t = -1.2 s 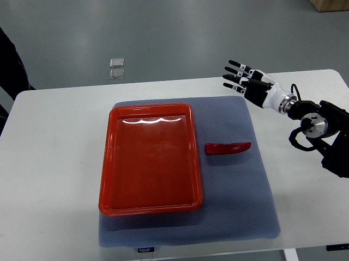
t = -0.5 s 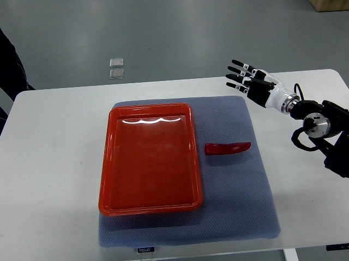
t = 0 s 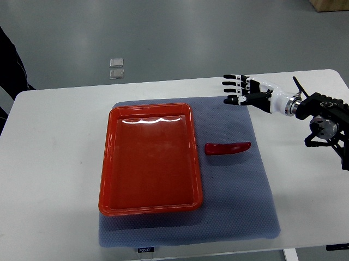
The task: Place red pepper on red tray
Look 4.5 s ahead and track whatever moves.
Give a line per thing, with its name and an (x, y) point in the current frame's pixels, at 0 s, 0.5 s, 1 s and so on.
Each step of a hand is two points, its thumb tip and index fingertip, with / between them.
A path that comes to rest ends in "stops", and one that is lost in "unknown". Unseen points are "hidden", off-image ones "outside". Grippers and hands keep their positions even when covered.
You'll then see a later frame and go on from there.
red pepper: (227, 148) (227, 148) (227, 148) (227, 148) (221, 147) (215, 136) (173, 131) (150, 151) (158, 157) (158, 157)
black and white robot hand: (224, 101)/(224, 77) (227, 120)/(219, 95) (229, 138)/(214, 114) (232, 157)/(210, 133) (230, 152)/(216, 141) (223, 141)/(209, 131) (182, 135)/(168, 125) (158, 151)/(139, 134) (178, 120)/(168, 89) (212, 95)/(207, 72)

